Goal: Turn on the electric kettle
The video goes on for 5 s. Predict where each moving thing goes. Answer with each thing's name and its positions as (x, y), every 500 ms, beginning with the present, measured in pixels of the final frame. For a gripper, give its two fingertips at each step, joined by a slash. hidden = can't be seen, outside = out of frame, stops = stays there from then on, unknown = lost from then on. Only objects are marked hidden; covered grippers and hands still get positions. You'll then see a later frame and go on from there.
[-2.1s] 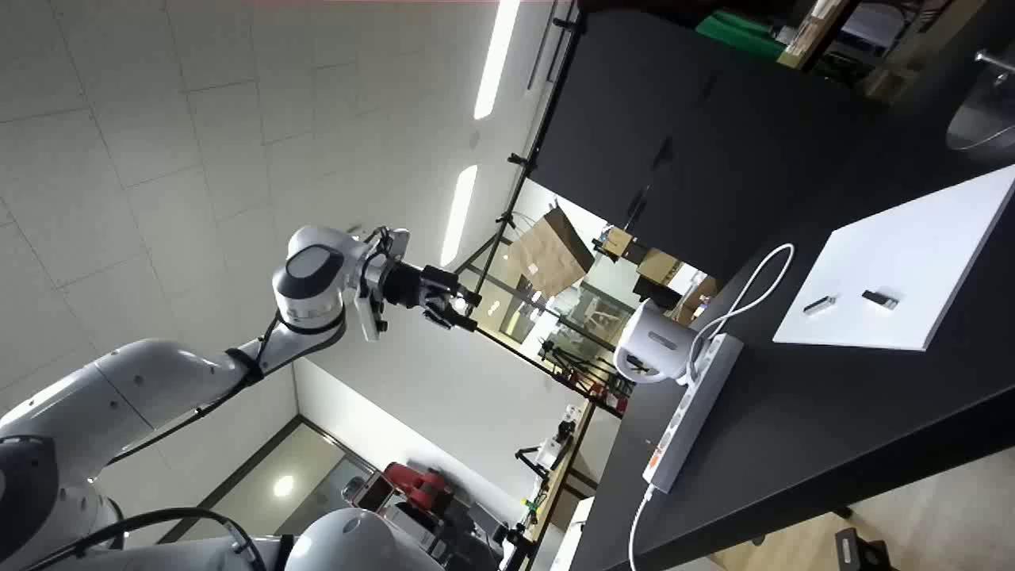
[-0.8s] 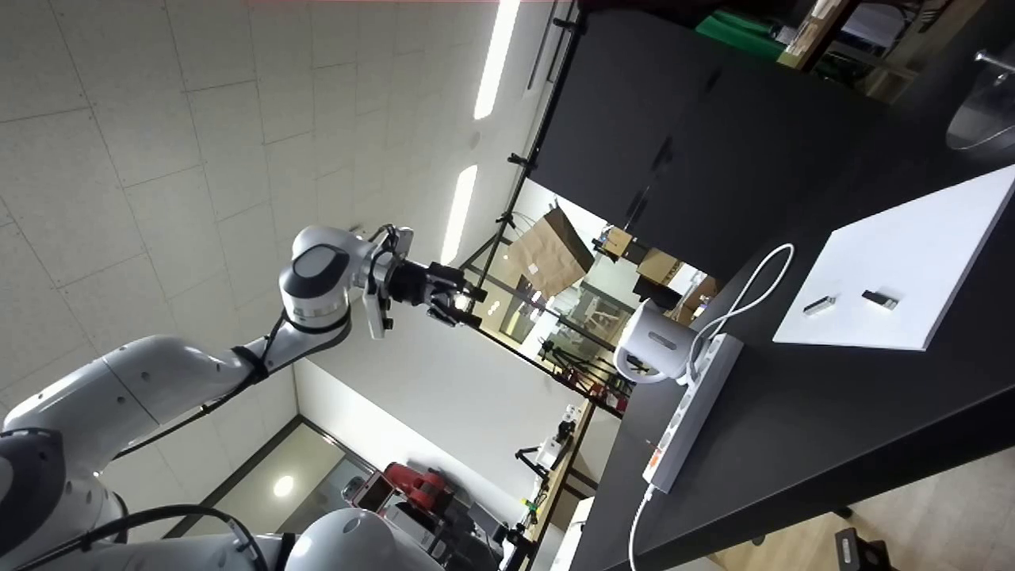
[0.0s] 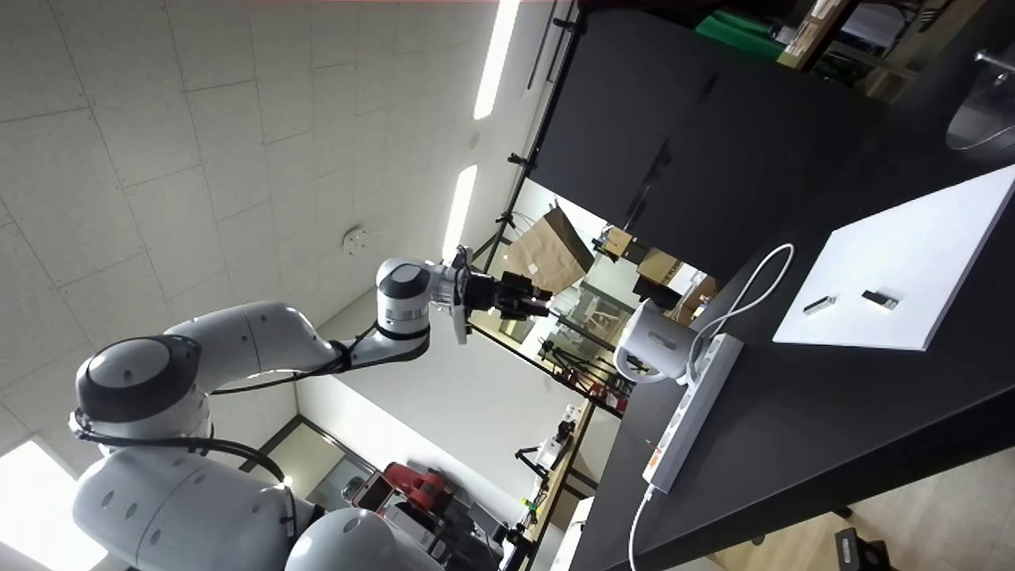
gripper: (551, 297)/(548, 312) (563, 312)/(563, 315) (572, 330)/(572, 330) (578, 338)/(578, 338) (577, 337)/(577, 337) (587, 345)/(587, 345) (599, 354)/(599, 354) (603, 354)/(603, 354) (607, 358)/(607, 358) stops

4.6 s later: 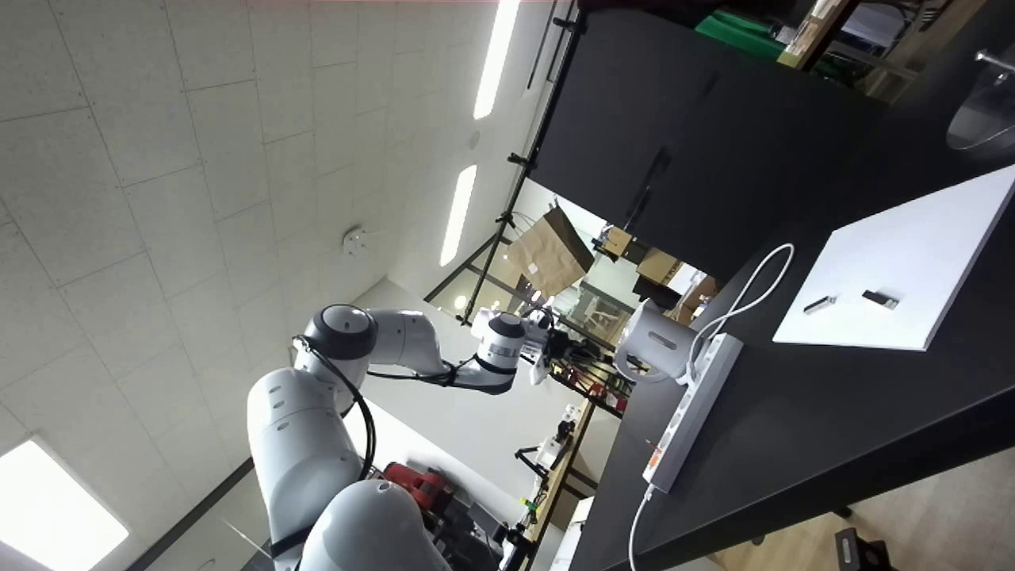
gripper: (613, 361)/(613, 361) (613, 362)/(613, 362) (614, 360)/(614, 361) (615, 360)/(615, 361) (615, 359)/(615, 360) (615, 359)/(615, 359) (616, 358)/(616, 359) (617, 360)/(617, 360) (616, 357)/(616, 357) (604, 352)/(604, 353) (586, 347)/(586, 347)

